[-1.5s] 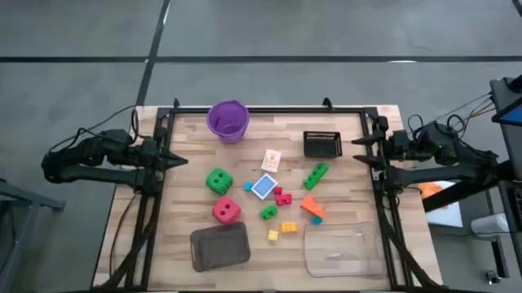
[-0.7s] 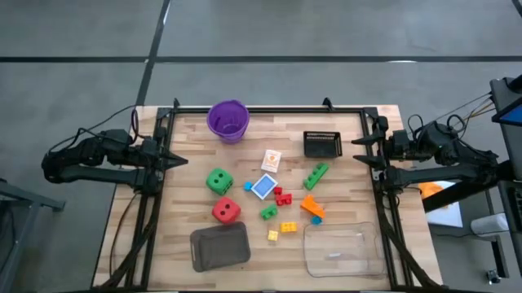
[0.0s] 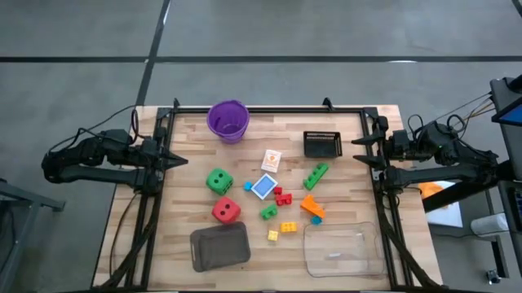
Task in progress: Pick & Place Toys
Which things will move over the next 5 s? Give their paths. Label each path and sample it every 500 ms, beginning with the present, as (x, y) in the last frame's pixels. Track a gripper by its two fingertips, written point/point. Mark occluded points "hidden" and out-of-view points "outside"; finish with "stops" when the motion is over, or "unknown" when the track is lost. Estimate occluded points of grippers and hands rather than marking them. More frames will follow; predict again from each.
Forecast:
robot's left gripper: (189, 161)/(189, 161) (189, 160)/(189, 160) (189, 160)/(189, 160) (191, 161)/(191, 161) (194, 156)/(194, 156) (202, 157)/(202, 159) (209, 150)/(214, 168) (218, 154)/(223, 170) (218, 155)/(223, 171) (220, 155)/(225, 170) (222, 153)/(228, 168)
robot's right gripper: (352, 156)/(350, 144) (352, 156)/(350, 144) (352, 156)/(350, 144) (352, 156)/(350, 144) (352, 156)/(350, 144) (334, 151)/(335, 141) (308, 170)/(311, 153) (294, 192)/(294, 173) (289, 203)/(286, 184) (288, 205)/(286, 187) (287, 200)/(286, 193)

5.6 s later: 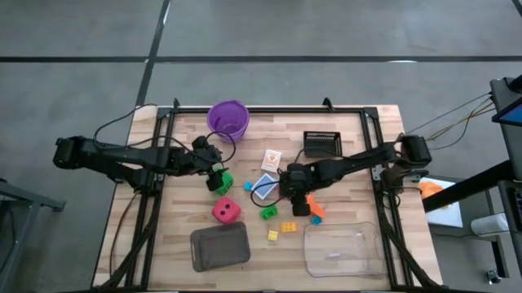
large red toy brick: hidden (282, 212) (306, 211) (330, 210) hidden hidden (338, 208) stops
robot's left gripper: (222, 153)/(228, 168) (223, 153)/(229, 168) (222, 155)/(228, 170) (223, 155)/(229, 170) (223, 155)/(229, 170) (224, 155)/(230, 169) (224, 154)/(230, 169) (228, 158)/(234, 172) (240, 163)/(242, 180) stops
robot's right gripper: (288, 199)/(287, 192) (285, 219)/(282, 211) (324, 240)/(321, 233) (333, 232)/(333, 231) (330, 217)/(330, 215) (331, 200)/(336, 185) (323, 184)/(325, 171) (327, 192)/(332, 182) (325, 202)/(337, 190) (321, 201)/(332, 189) (331, 209)/(344, 197)

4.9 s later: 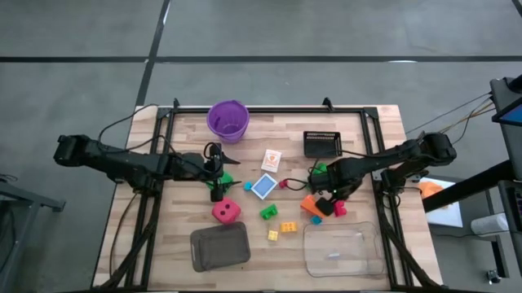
large red toy brick: (338, 208) (338, 208) (340, 208) (335, 198) (294, 186) (309, 210) hidden hidden hidden hidden (342, 248)
robot's right gripper: (330, 209)/(343, 198) (333, 212)/(345, 200) (336, 211)/(340, 206) (326, 196)/(330, 191) (289, 188)/(290, 181) (306, 215)/(305, 207) (336, 232)/(335, 224) (331, 242)/(329, 226) (323, 234)/(323, 215) (312, 196)/(314, 179) (319, 188)/(315, 173)

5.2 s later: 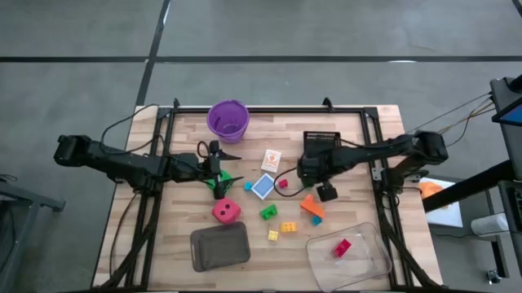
long green toy brick: (316, 176) (317, 176) (318, 177) (312, 180) (309, 189) (329, 223) (336, 245) (336, 250) (336, 245) stops
robot's right gripper: (318, 187)/(313, 173) (317, 186)/(311, 173) (313, 179)/(312, 176) (307, 173)/(307, 173) (302, 191)/(302, 190) (324, 223)/(324, 223) (333, 246)/(333, 246) (331, 248)/(331, 248) (335, 245)/(334, 236) (320, 235)/(321, 217) (309, 204)/(312, 188)

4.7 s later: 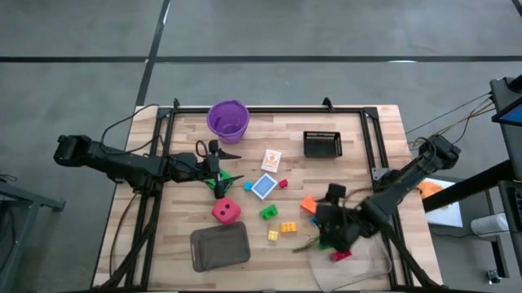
orange toy brick: (312, 206) (312, 206) (312, 206) (311, 206) (309, 205) (308, 201) (309, 194) (307, 198) (316, 214) (337, 234) (338, 243)
robot's right gripper: (312, 218)/(316, 201) (310, 201)/(313, 186) (310, 204)/(313, 189) (310, 208)/(312, 194) (306, 210)/(306, 196) (306, 206)/(306, 192) (305, 202)/(305, 196) (296, 198)/(295, 191) (318, 231)/(315, 225) (334, 242)/(332, 235) (334, 247)/(333, 232)

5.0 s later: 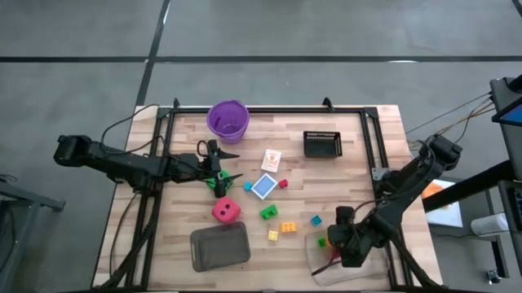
robot's left gripper: (240, 157)/(243, 174) (240, 157)/(243, 174) (240, 157)/(243, 174) (246, 162)/(250, 178) (259, 164)/(263, 180) (277, 162)/(281, 178) (281, 169)/(284, 184) (281, 173)/(284, 187) (283, 178)/(284, 182) (283, 180)/(283, 180) (284, 172)/(283, 184)
robot's right gripper: (334, 247)/(333, 232) (325, 239)/(325, 218) (319, 191)/(322, 179) (294, 200)/(296, 187) (303, 213)/(302, 192) (318, 204)/(317, 184) stops

